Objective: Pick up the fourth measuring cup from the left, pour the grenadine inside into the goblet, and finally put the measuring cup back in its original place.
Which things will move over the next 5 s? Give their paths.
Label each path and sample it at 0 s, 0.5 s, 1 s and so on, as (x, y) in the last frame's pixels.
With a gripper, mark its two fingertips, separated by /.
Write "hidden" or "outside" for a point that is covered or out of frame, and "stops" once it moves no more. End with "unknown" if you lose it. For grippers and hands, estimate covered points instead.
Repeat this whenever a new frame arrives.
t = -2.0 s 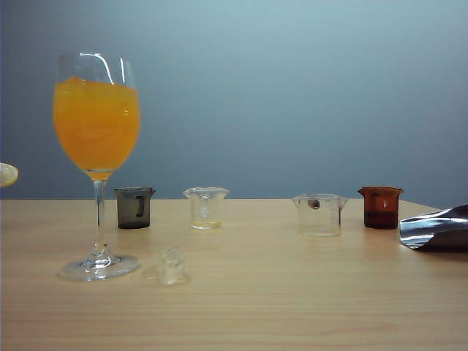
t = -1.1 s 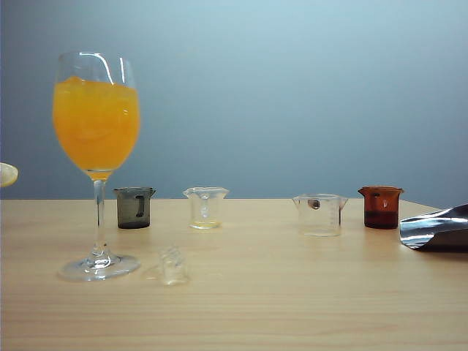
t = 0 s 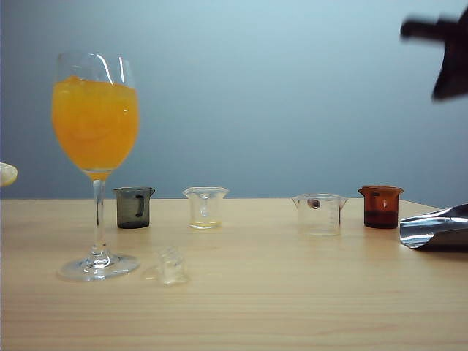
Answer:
amber glass measuring cup: (381, 207) (381, 207) (381, 207) (381, 207) (381, 207) (382, 204) (377, 167) (340, 100) (263, 50) (192, 40) (144, 38)
robot's left gripper: outside (222, 9)/(222, 9) (228, 17)/(228, 17) (230, 25)/(230, 25) (230, 25)/(230, 25) (229, 26)/(229, 26) outside outside outside (51, 5)/(51, 5) (36, 23)/(36, 23)
robot's right gripper: (435, 95)/(436, 95) (396, 168)/(412, 168) (365, 192)/(416, 193) (356, 206)/(406, 207) (355, 210)/(403, 211) (365, 212)/(392, 212) (359, 168)/(385, 169) (322, 101)/(345, 105) (238, 48)/(264, 59) (160, 29)/(189, 44) (119, 37)/(149, 42)

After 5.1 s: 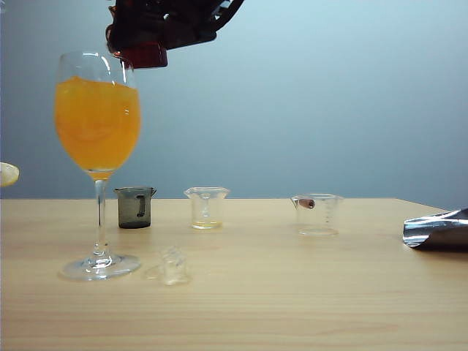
amber glass measuring cup: (141, 37) (142, 37) (140, 35) (134, 30) (128, 24) (124, 22) (124, 21) (110, 16) (110, 11) (109, 4) (100, 4)
robot's left gripper: (36, 23)/(36, 23) (36, 24)/(36, 24) (32, 28)/(32, 28) (32, 28)/(32, 28) (32, 28)/(32, 28) (32, 28)/(32, 28) (32, 28)/(32, 28) (32, 28)/(32, 28) (30, 30)/(30, 30) (28, 31)/(28, 31) (22, 29)/(22, 29)
robot's right gripper: (118, 37)/(148, 41) (124, 42)/(151, 35) (122, 37)/(145, 24) (120, 34)/(139, 16) (114, 27)/(129, 3) (117, 28)/(130, 2) (118, 29)/(129, 2) (105, 23)/outside (105, 18)/outside (105, 10)/outside (93, 10)/outside

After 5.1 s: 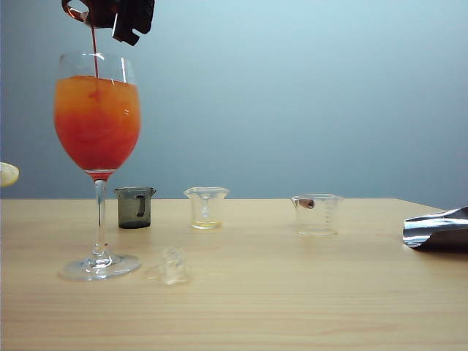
robot's left gripper: (16, 23)/(16, 23) (8, 14)/(8, 14) (3, 16)/(3, 16) stops
robot's right gripper: (92, 8)/outside (93, 5)/outside outside outside outside outside outside outside outside outside outside

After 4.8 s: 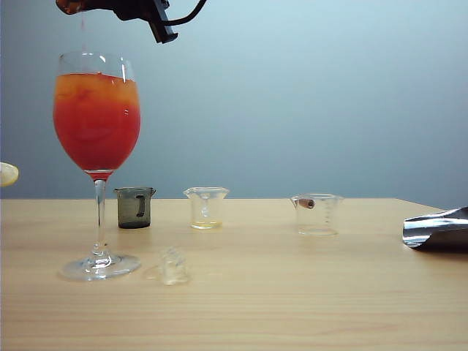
amber glass measuring cup: (94, 0) (91, 0) (93, 0) (98, 0) (158, 11) (269, 50) (354, 122) (378, 172) (369, 199) (366, 206) (363, 210)
clear measuring cup with wooden handle: (317, 214) (317, 214) (317, 214) (317, 214) (317, 214) (317, 214) (317, 214) (317, 214) (317, 214) (311, 213) (303, 213)
robot's right gripper: outside outside outside outside outside (236, 40)/(265, 48) (340, 130)/(370, 131) (350, 177)/(379, 177) (350, 200)/(377, 200) (347, 206)/(375, 206) (336, 204)/(385, 204)

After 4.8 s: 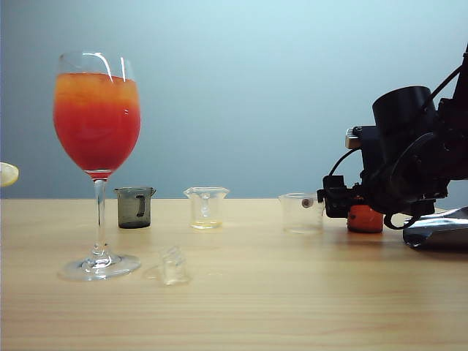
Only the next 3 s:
robot's left gripper: (4, 17)/(4, 17) (4, 17)/(4, 17) (4, 17)/(4, 17) (4, 16)/(4, 16) outside outside outside
robot's right gripper: (336, 205)/(385, 204) (339, 186)/(389, 184) (349, 79)/(404, 83) outside outside outside outside

